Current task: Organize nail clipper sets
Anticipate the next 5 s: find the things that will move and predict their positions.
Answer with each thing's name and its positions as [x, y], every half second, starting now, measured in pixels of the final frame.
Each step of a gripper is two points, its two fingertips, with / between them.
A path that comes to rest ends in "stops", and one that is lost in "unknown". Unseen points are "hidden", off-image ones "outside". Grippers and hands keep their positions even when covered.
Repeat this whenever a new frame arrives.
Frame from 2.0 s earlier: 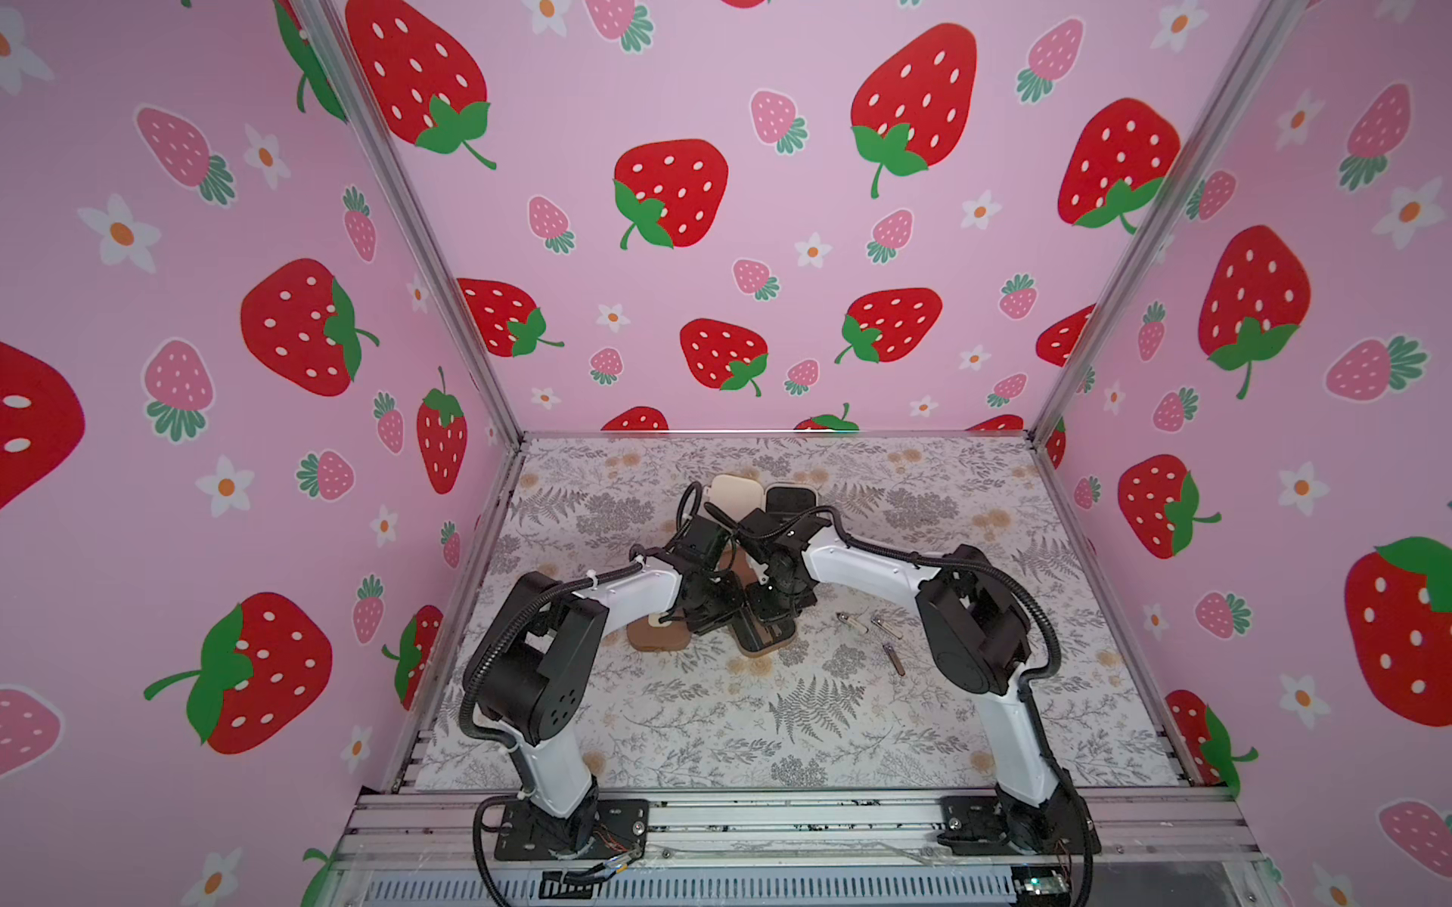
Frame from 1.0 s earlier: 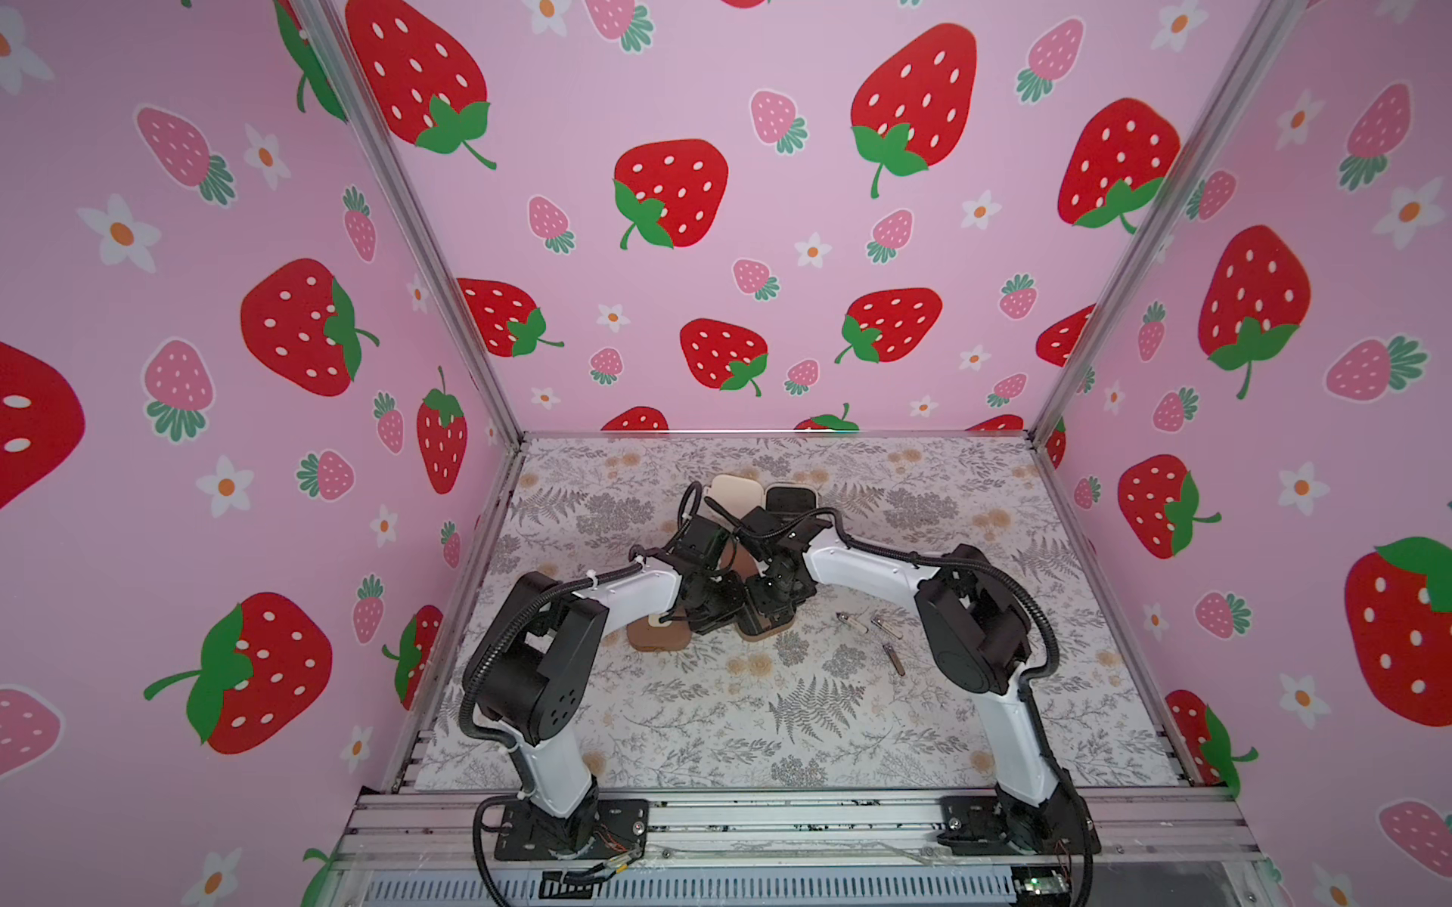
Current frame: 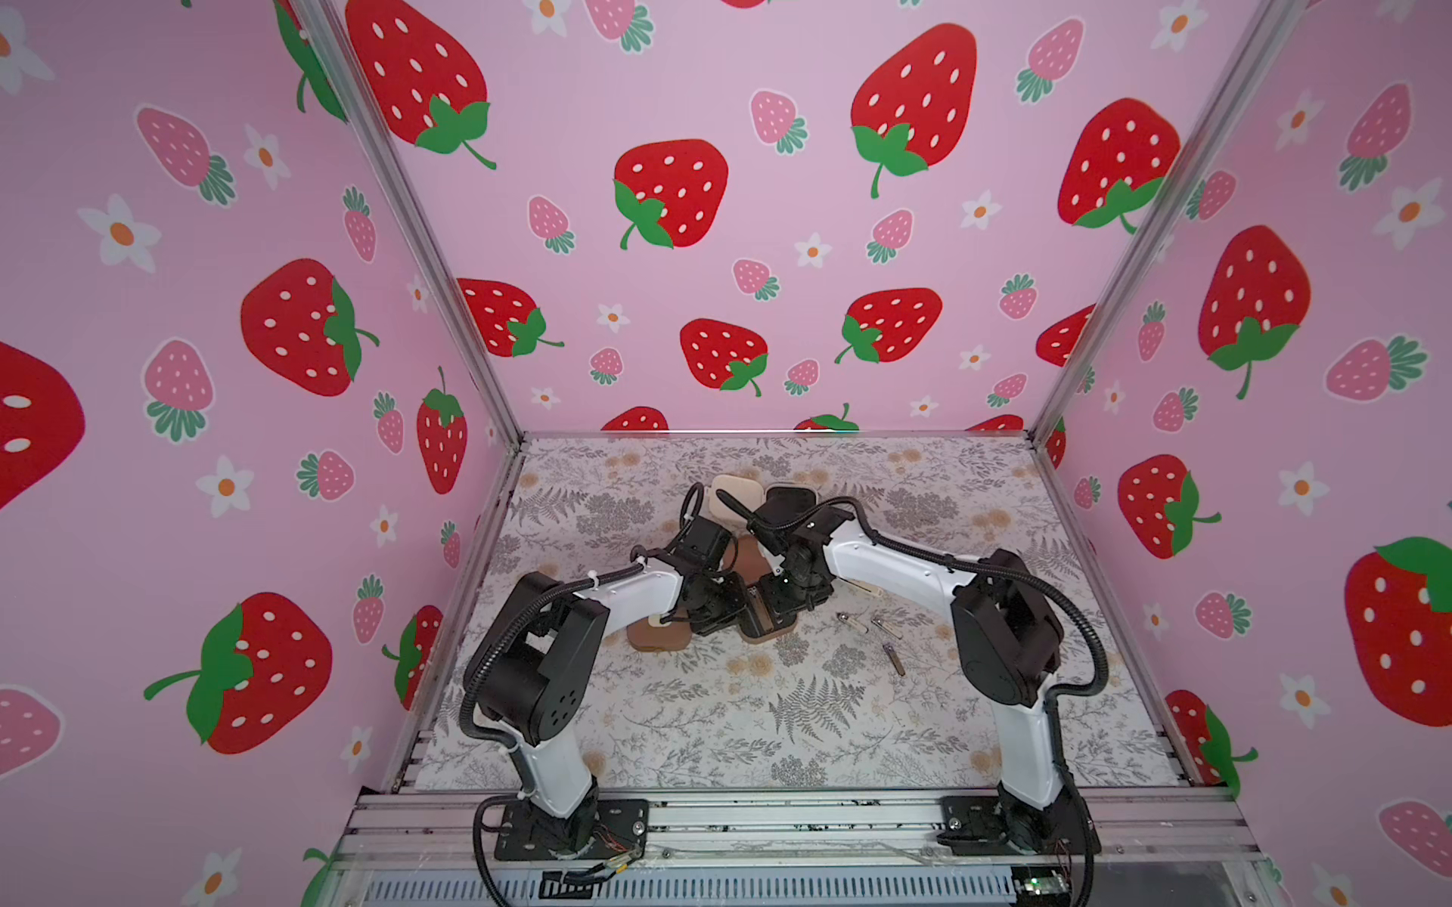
bronze nail clipper: [894, 660] [894, 660] [894, 660] [894, 660] [894, 660] [894, 660] [894, 660] [894, 661] [888, 653] [847, 616] [783, 605]
robot's right gripper: [775, 610]/[798, 602] [783, 618]/[802, 612] [782, 619]/[799, 613] [780, 619]/[796, 615] [788, 611]/[807, 605] [864, 661]/[885, 655] [887, 663]/[909, 659] [887, 658]/[900, 656] [891, 657]/[897, 657] [837, 605]/[842, 604] [784, 601]/[788, 599]

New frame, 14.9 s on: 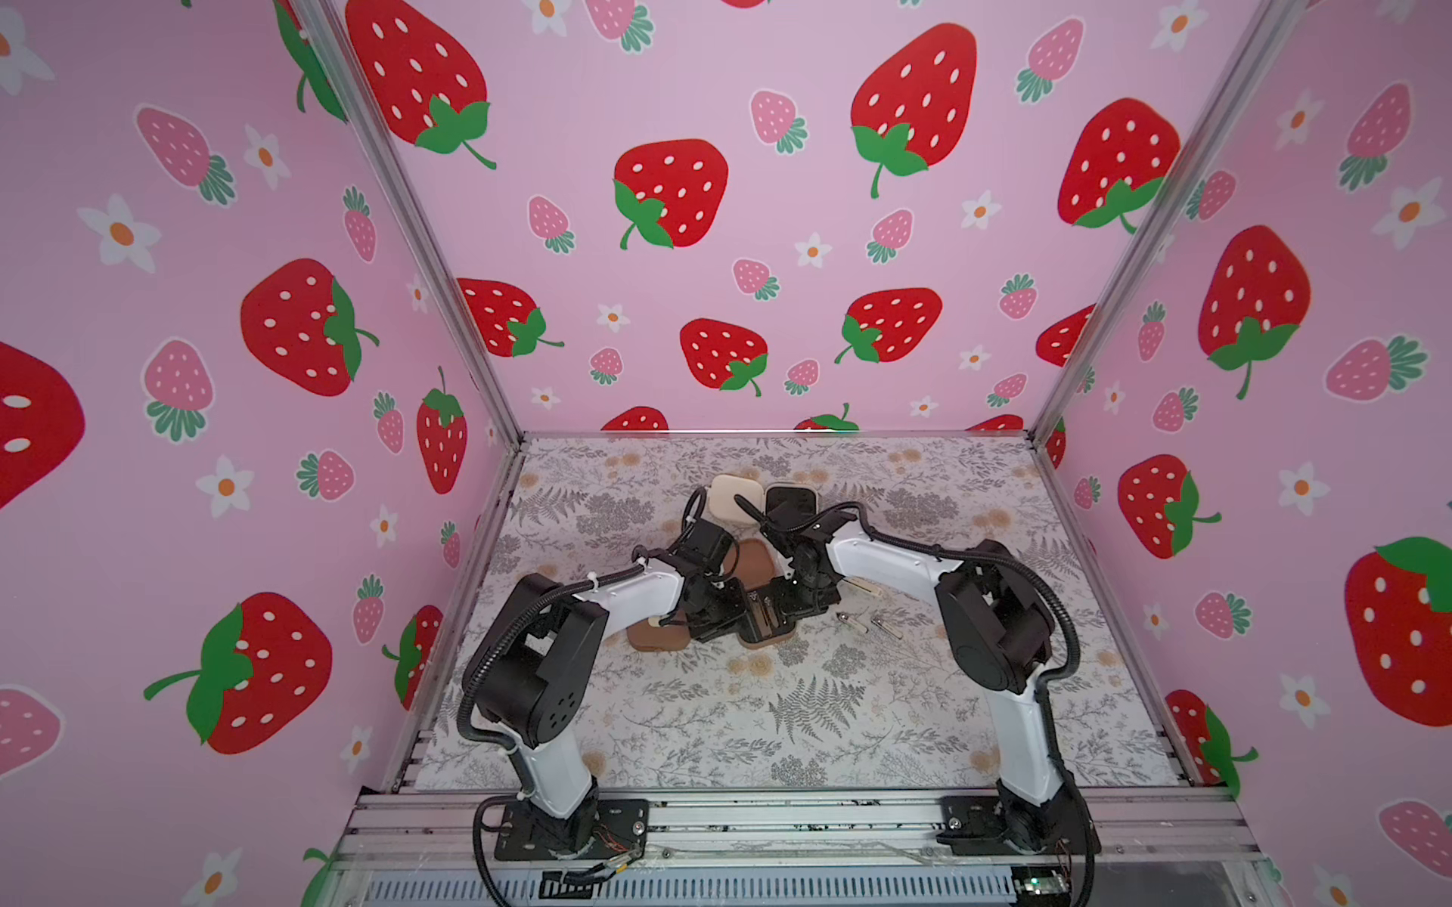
robot's right gripper: [789, 620]/[800, 617] [788, 615]/[799, 613] [788, 597]/[798, 594] [778, 609]/[787, 606] [782, 613]/[787, 611] [785, 608]/[786, 608] [853, 576]/[854, 576] [979, 587]/[980, 587] [973, 586]/[974, 586] [943, 585]/[962, 581] [953, 573]/[979, 573]

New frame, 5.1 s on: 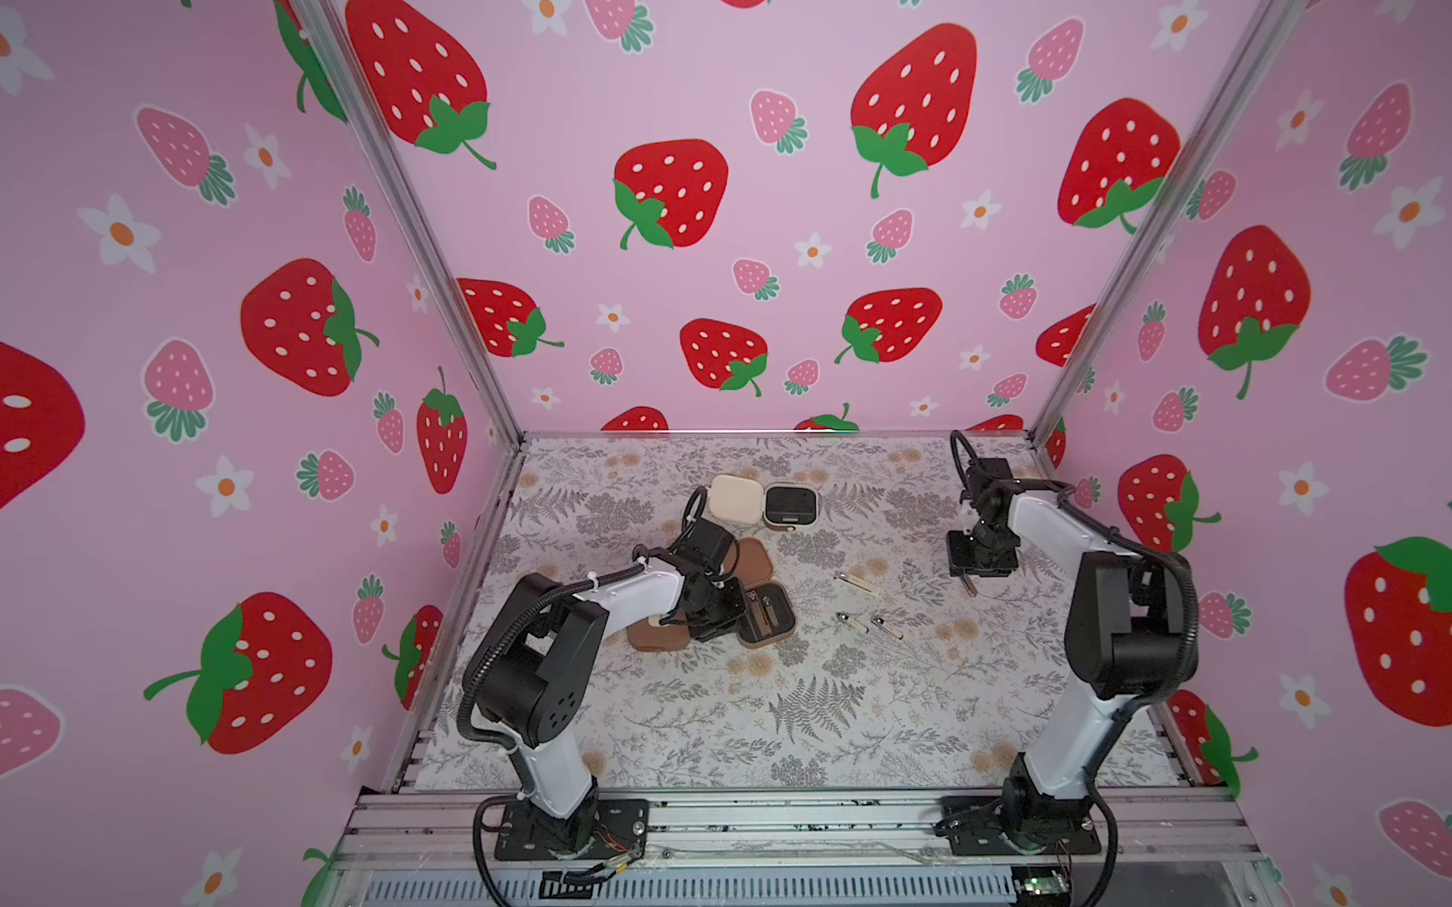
small bronze nail clipper: [969, 585] [969, 585] [968, 585] [967, 587] [966, 586] [951, 584] [881, 584] [801, 591] [782, 605] stops
robot's right gripper: [951, 573]/[977, 573] [951, 578]/[976, 579] [957, 586]/[977, 588] [959, 586]/[974, 588] [964, 584]/[972, 585] [965, 587]/[969, 587] [871, 576]/[875, 575] [794, 593]/[798, 592] [778, 609]/[782, 608] stops

